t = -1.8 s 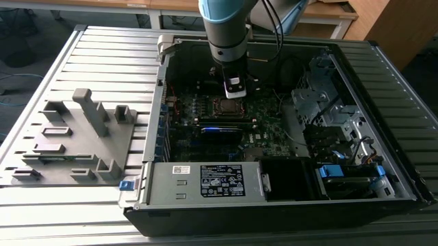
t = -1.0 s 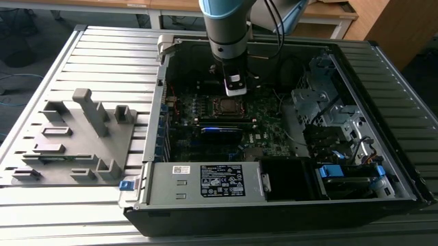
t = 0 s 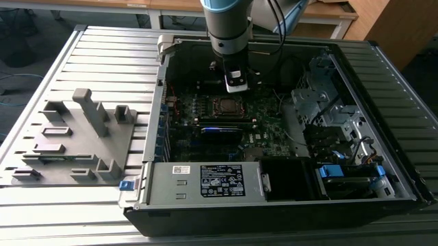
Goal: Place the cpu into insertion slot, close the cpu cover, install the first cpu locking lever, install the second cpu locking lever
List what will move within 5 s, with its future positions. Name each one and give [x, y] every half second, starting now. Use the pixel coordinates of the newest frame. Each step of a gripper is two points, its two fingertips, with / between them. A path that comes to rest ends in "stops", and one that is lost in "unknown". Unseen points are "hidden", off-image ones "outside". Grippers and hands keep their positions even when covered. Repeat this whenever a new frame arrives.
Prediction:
gripper: [237, 91]/[237, 90] [237, 90]/[237, 90] [237, 90]/[237, 90] [238, 91]/[237, 91] [238, 93]/[238, 93] [238, 96]/[237, 96] [237, 99]/[237, 99] [237, 100]/[237, 100] [235, 101]/[235, 100] [231, 101]/[231, 101] [231, 101]/[231, 101]

